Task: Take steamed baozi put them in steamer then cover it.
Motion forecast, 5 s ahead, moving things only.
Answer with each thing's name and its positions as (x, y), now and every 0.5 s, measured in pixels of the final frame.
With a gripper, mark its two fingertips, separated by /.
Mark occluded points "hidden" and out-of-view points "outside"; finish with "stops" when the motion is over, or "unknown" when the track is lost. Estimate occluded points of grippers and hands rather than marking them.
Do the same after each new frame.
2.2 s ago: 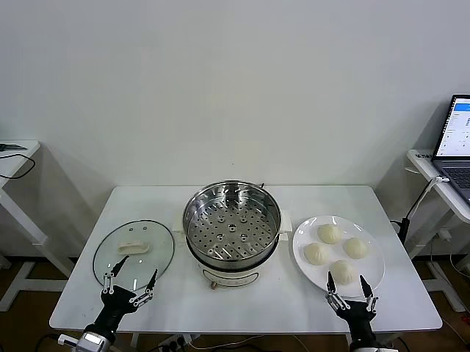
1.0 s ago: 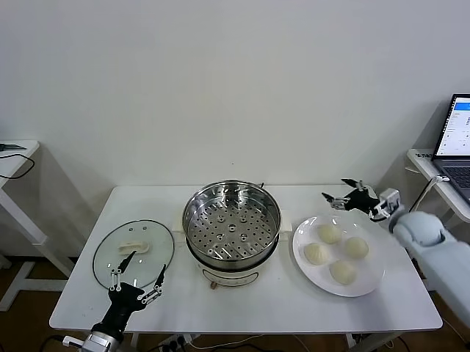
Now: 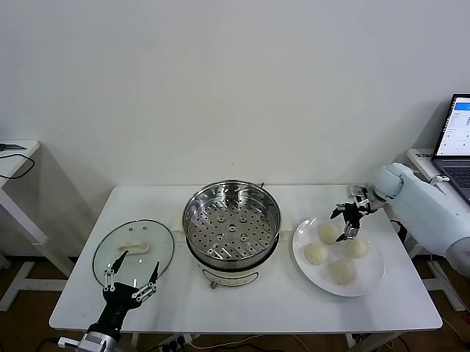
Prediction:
white baozi: (329, 233) (329, 233) (320, 214) (288, 186) (258, 184) (242, 198) (234, 205) stops
white baozi: (316, 253) (316, 253) (316, 253) (316, 253) (316, 253) (316, 253) (316, 253) (316, 253) (315, 253) (315, 252) (307, 246)
robot's right gripper: (334, 220)/(340, 242) (328, 225)/(334, 244) (319, 205)/(329, 223) (270, 172)/(290, 185) (236, 191)/(258, 196) (227, 204)/(249, 207) (223, 203)/(249, 208) (267, 179)/(286, 199) (314, 216)/(324, 240) (317, 237)/(324, 261) (314, 245)/(319, 265)

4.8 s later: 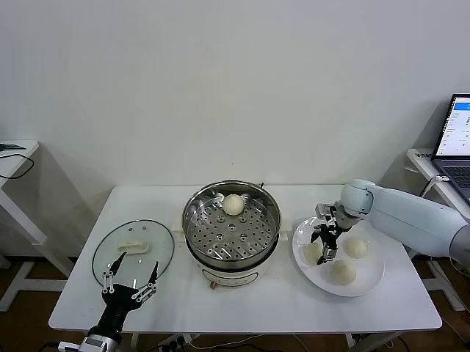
white baozi: (314, 252) (293, 233) (271, 214) (250, 195) (223, 211) (207, 224) stops
robot's right gripper: (314, 243)/(320, 265) (316, 240)/(321, 257) (296, 194)/(304, 210) (243, 193)/(251, 208) (214, 208)/(222, 223) (204, 218)/(211, 233) (208, 209)/(218, 232) (276, 192)/(288, 217) (331, 228)/(343, 254) (339, 253)/(351, 279) (340, 261)/(350, 284)

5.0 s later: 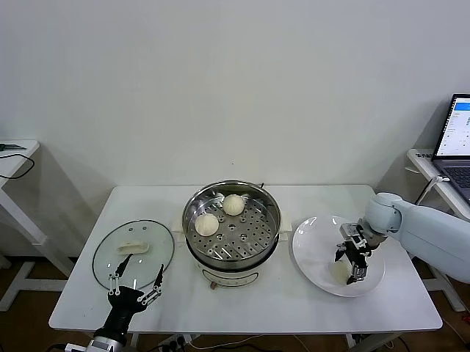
white baozi: (342, 271) (340, 258) (298, 201) (253, 214) (234, 237) (232, 249) stops
robot's right gripper: (340, 261)/(350, 284) (336, 249)/(346, 269) (287, 194)/(304, 210) (237, 212)/(262, 217) (224, 241)/(248, 238) (221, 254)/(247, 247) (218, 235)/(248, 231) (273, 173)/(297, 192) (352, 190)/(365, 215) (368, 219)/(378, 244) (361, 231)/(369, 255)

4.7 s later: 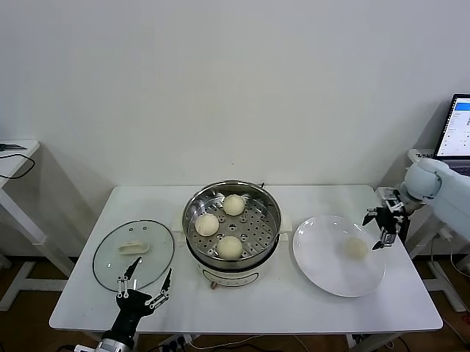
white baozi: (356, 248) (356, 247) (354, 244) (340, 224) (290, 194) (256, 205) (252, 216) (253, 222) stops
robot's left gripper: (139, 257)/(171, 268) (137, 258)/(169, 269) (136, 258)/(168, 270) (137, 256)/(169, 267) (138, 254)/(171, 265) (139, 253)/(171, 264) (137, 253)/(169, 264) (135, 253)/(168, 264) (135, 251)/(167, 262) (132, 242)/(164, 254) (125, 230)/(155, 243)
robot's right gripper: (367, 225)/(376, 250) (358, 234)/(366, 258) (355, 238)/(361, 258) (340, 216)/(348, 234) (284, 186)/(294, 204) (254, 198)/(265, 216) (250, 210)/(260, 228) (251, 217)/(262, 235) (248, 209)/(261, 232) (236, 155)/(238, 183) (299, 114)/(277, 135)

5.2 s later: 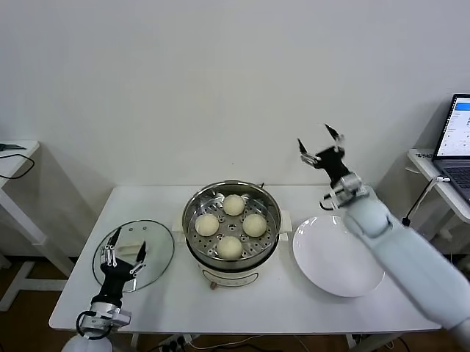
glass lid with white handle: (134, 255) (134, 255) (134, 255) (134, 255) (134, 255) (134, 255) (133, 256) (115, 235) (132, 204) (188, 200) (221, 210)
robot's left gripper: (121, 228)/(148, 241) (115, 233)/(128, 250) (122, 235)/(131, 250) (125, 231)/(133, 247) (127, 226)/(135, 242) (129, 226)/(135, 238) (132, 233)/(133, 236) (115, 220)/(116, 222) (107, 174)/(109, 176) (179, 168)/(181, 170) (220, 180)/(221, 183)
robot's right gripper: (328, 124)/(300, 139) (362, 174)/(332, 177) (371, 200)/(341, 199) (372, 206)/(342, 204) (370, 209)/(340, 207) (369, 208)/(339, 206) (368, 208)/(338, 207) (368, 210)/(338, 208) (369, 212)/(339, 211) (364, 215)/(335, 214) (362, 219)/(333, 217)

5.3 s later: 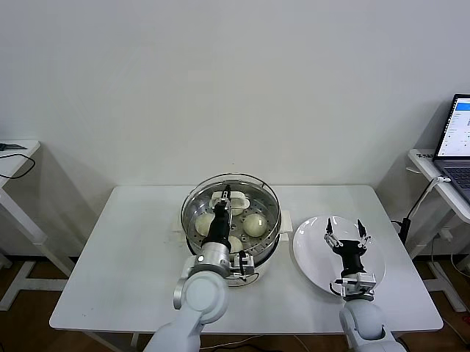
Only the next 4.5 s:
robot's left gripper: (228, 183)/(228, 186) (232, 186)/(233, 190) (233, 188)/(233, 192) (234, 192)/(234, 195) (234, 191)/(234, 198) (229, 191)/(231, 207) (198, 192)/(209, 214) (148, 200)/(178, 215) (125, 212)/(158, 221) (122, 220)/(155, 227)
robot's right gripper: (360, 221)/(331, 219) (360, 221)/(331, 219) (360, 221)/(331, 219) (360, 220)/(331, 219) (360, 220)/(331, 219) (357, 219)/(329, 218) (358, 223)/(329, 222) (364, 233)/(334, 231) (366, 239)/(336, 236) (364, 241)/(334, 238)

